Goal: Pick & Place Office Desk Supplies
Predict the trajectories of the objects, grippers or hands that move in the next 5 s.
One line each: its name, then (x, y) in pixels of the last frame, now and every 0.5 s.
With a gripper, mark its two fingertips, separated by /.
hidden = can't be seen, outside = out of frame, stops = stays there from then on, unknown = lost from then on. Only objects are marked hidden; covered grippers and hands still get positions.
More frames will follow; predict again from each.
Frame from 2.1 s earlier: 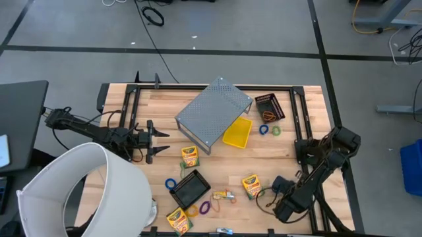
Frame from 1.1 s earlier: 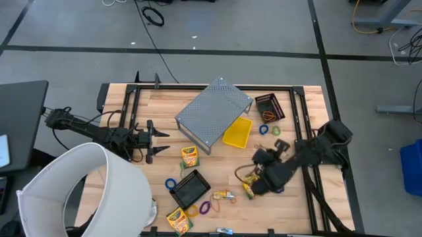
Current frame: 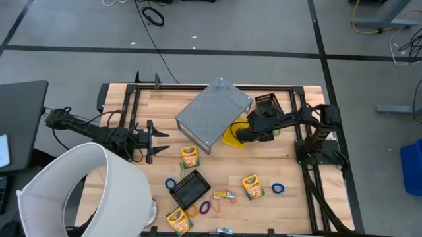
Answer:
robot's right gripper: (268, 112)/(268, 112) (269, 113)/(270, 112) (267, 115)/(272, 110) (265, 113)/(271, 109) (256, 120)/(261, 114) (250, 154)/(252, 146) (236, 193)/(235, 184) (238, 205)/(239, 196) (234, 203)/(236, 195) (233, 205)/(235, 197) (234, 202)/(234, 201)

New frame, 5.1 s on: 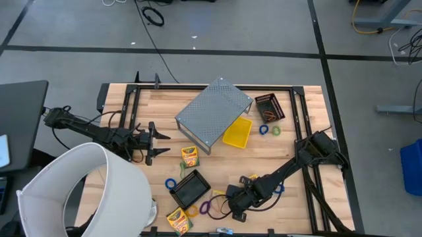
robot's right gripper: (235, 202)/(235, 201) (241, 188)/(241, 188) (251, 162)/(251, 162) (243, 135)/(243, 135) (233, 155)/(233, 155) (253, 150)/(253, 150) (270, 133)/(270, 133) (268, 120)/(268, 120) (270, 112)/(270, 112) (259, 119)/(259, 119) (261, 114)/(261, 114)

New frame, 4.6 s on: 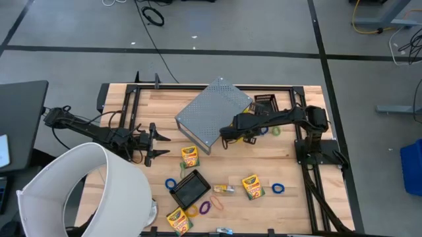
robot's left gripper: (172, 141)/(170, 151) (172, 141)/(171, 152) (172, 142)/(171, 152) (172, 142)/(171, 152) (172, 142)/(171, 152) (172, 142)/(171, 152) (172, 142)/(171, 152) (172, 142)/(171, 152) (174, 153)/(171, 164) (182, 162)/(179, 172) (185, 160)/(183, 169)
robot's right gripper: (257, 118)/(257, 118) (263, 113)/(263, 113) (274, 109)/(274, 109) (274, 111)/(276, 106) (269, 120)/(271, 112) (247, 164)/(247, 156) (225, 201)/(223, 192) (222, 212)/(220, 203) (229, 196)/(227, 187) (230, 181)/(228, 172) (231, 180)/(229, 172)

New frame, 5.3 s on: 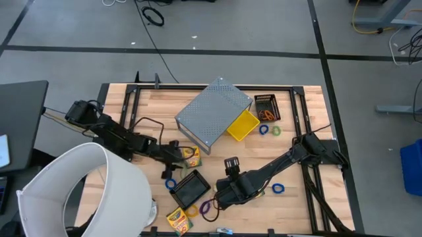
green rubber band: (183, 170) (183, 170) (189, 164) (193, 156) (194, 156) (194, 156) hidden hidden hidden hidden hidden
robot's left gripper: (184, 163)/(183, 169) (187, 167)/(187, 168) (192, 160)/(192, 160) (194, 151)/(194, 151) (194, 149)/(194, 149) (194, 151)/(194, 151) (193, 158)/(192, 162) (193, 153)/(190, 165) stops
robot's right gripper: (231, 180)/(229, 172) (231, 180)/(230, 172) (222, 179)/(222, 170) (204, 165)/(206, 156) (194, 159)/(197, 150) (195, 155)/(195, 154) (201, 157)/(201, 157) (223, 153)/(223, 153) (245, 147)/(245, 147) (263, 130)/(263, 130) (268, 113)/(268, 113)

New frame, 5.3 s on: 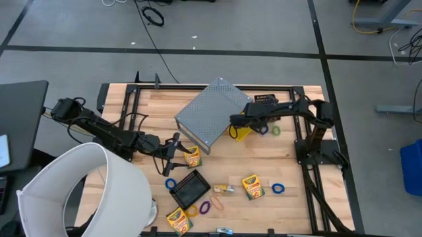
robot's right gripper: (268, 110)/(269, 109) (267, 114)/(271, 108) (262, 135)/(265, 128) (237, 187)/(238, 179) (224, 205)/(222, 196) (222, 212)/(218, 203) (222, 212)/(219, 206) (222, 209)/(222, 209) (224, 207)/(224, 207) (234, 176)/(234, 176) (239, 152)/(239, 152)

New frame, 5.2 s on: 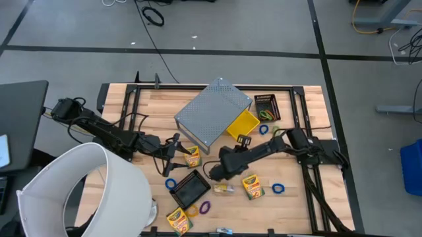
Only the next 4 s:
robot's right gripper: (243, 147)/(243, 147) (256, 144)/(256, 144) (273, 128)/(273, 128) (276, 112)/(276, 112) (270, 107)/(270, 107) (269, 110)/(271, 108) (267, 113)/(272, 107) (262, 129)/(265, 123) (268, 144)/(269, 137)

